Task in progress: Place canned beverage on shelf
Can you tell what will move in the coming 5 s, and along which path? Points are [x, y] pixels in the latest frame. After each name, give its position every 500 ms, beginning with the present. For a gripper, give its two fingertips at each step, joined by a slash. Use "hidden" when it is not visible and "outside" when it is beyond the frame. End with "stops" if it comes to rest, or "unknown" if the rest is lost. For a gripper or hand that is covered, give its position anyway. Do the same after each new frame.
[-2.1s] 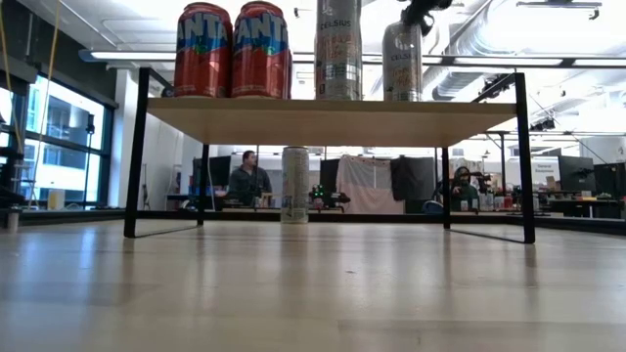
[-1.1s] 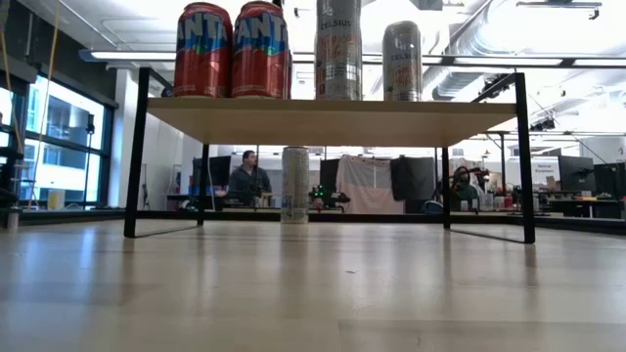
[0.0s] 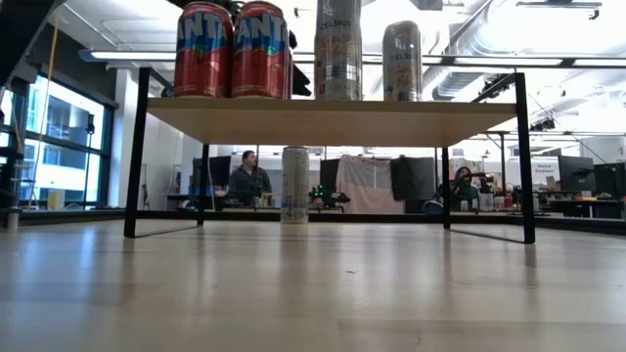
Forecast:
silver slim beverage can: [294, 185] [294, 185] [294, 185] [294, 185] [294, 185] [294, 185] [294, 185] [294, 185] [294, 185] [295, 178] [296, 144]
robot's left gripper: [313, 78]/[311, 67] [318, 116]/[320, 106] [305, 124]/[303, 116] [306, 130]/[304, 123] [303, 140]/[303, 134] [303, 146]/[303, 142] [304, 145]/[303, 140] [301, 149]/[299, 146] [301, 153]/[301, 151] [299, 150]/[300, 147] [300, 118]/[304, 114]
robot's right gripper: outside outside/[398, 2] outside/[402, 10] outside/[396, 13] stops

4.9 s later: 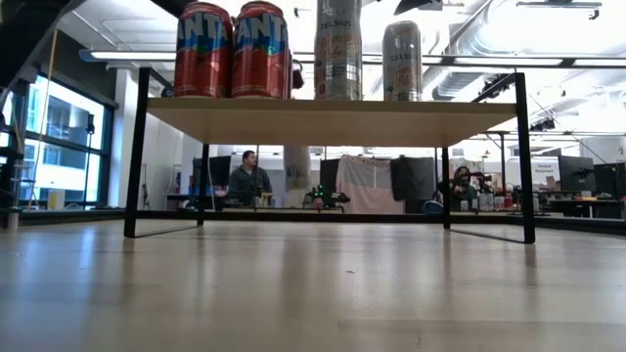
silver slim beverage can: [296, 151] [293, 118] [285, 55] [278, 19] [291, 26] [301, 28] [305, 24] [305, 21] [305, 15] [306, 12] [309, 9]
robot's left gripper: [300, 123]/[304, 120] [295, 90]/[304, 83] [276, 34]/[289, 17] outside [278, 7]/outside [287, 8]/outside [288, 7]/outside [289, 5]/outside outside outside outside
robot's right gripper: outside/[395, 14] [381, 0]/[394, 13] outside outside outside [299, 24]/[313, 19] [297, 30]/[311, 25] [298, 27]/[312, 23] [320, 38]/[331, 33] [327, 40]/[337, 35] [329, 39]/[338, 36]

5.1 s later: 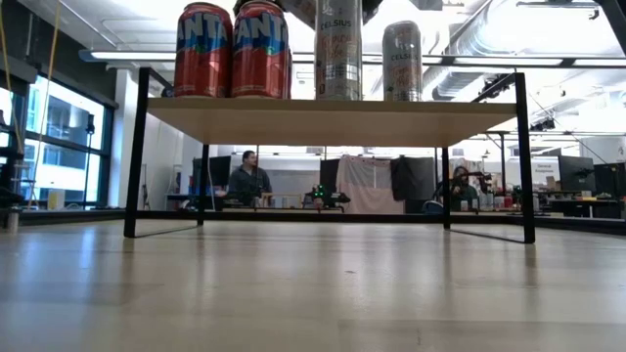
robot's right gripper: [330, 40]/[339, 37] [328, 38]/[337, 35] [328, 37]/[336, 35] [328, 37]/[336, 35] [327, 37]/[335, 35] [323, 32]/[331, 30] [317, 21]/[327, 21] outside/[317, 4] outside stops

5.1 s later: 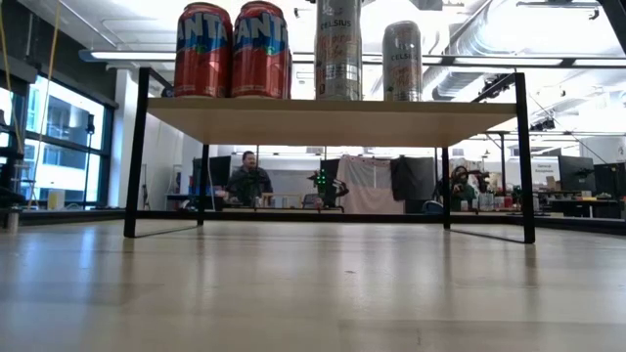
silver slim beverage can: hidden hidden hidden hidden hidden [273, 7] [278, 17] [288, 35] [295, 37] [302, 34] [307, 35]
robot's left gripper: outside outside outside outside outside outside [284, 12]/[295, 14] [294, 31]/[299, 40] [302, 21]/[305, 33] [308, 12]/[312, 24] [310, 14]/[314, 24]
robot's right gripper: outside outside outside outside outside/[317, 6] outside outside outside/[327, 11] [314, 4]/[326, 18] [312, 1]/[326, 16] [313, 14]/[326, 26]

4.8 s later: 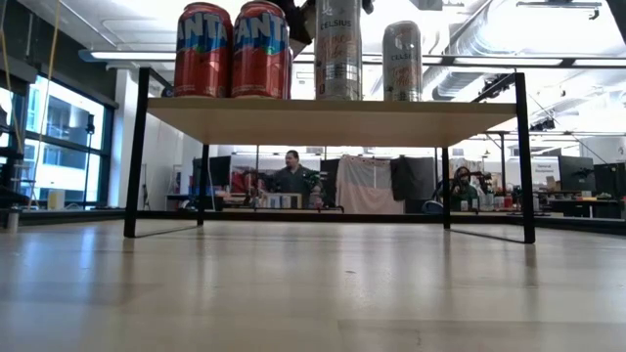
silver slim beverage can: [305, 32] [310, 38] [312, 44] [312, 45] [312, 45] [312, 45] [312, 45] [312, 45] [312, 44] [313, 42] [331, 34]
robot's left gripper: [309, 11]/[312, 23] [314, 21]/[317, 32] [316, 26]/[319, 37] [317, 24]/[321, 35] [318, 24]/[321, 34] [317, 23]/[320, 34] [317, 23]/[320, 34] [316, 23]/[320, 34] [316, 21]/[320, 35] [300, 29]/[305, 43] [268, 17]/[274, 31]
robot's right gripper: [312, 4]/[325, 18] [316, 18]/[329, 31] [316, 18]/[330, 31] [316, 19]/[331, 34] [313, 16]/[328, 33] [314, 17]/[329, 34] [314, 16]/[327, 32] [314, 16]/[327, 32] [314, 17]/[327, 32] [315, 17]/[328, 33] [334, 6]/[346, 19]

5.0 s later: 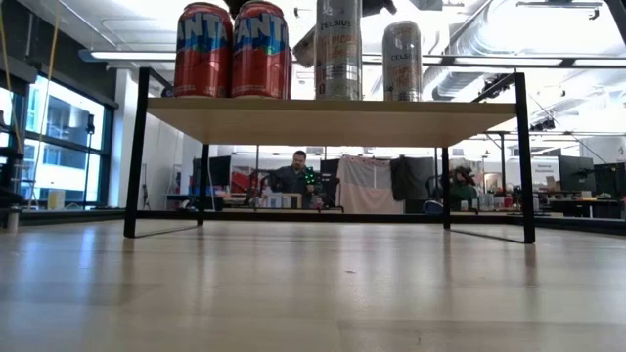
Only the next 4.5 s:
silver slim beverage can: [331, 34] hidden hidden hidden hidden [421, 0] [437, 21] [429, 23] [446, 32] [463, 41]
robot's left gripper: [268, 17]/[274, 31] [234, 10]/[245, 19] [228, 11]/[240, 18] [229, 12]/[242, 17] [225, 25]/[236, 28] [224, 29]/[234, 30] [218, 27]/[228, 27] [203, 3]/outside outside outside
robot's right gripper: [334, 6]/[346, 19] outside outside outside outside outside outside outside outside/[448, 11] outside/[461, 18]

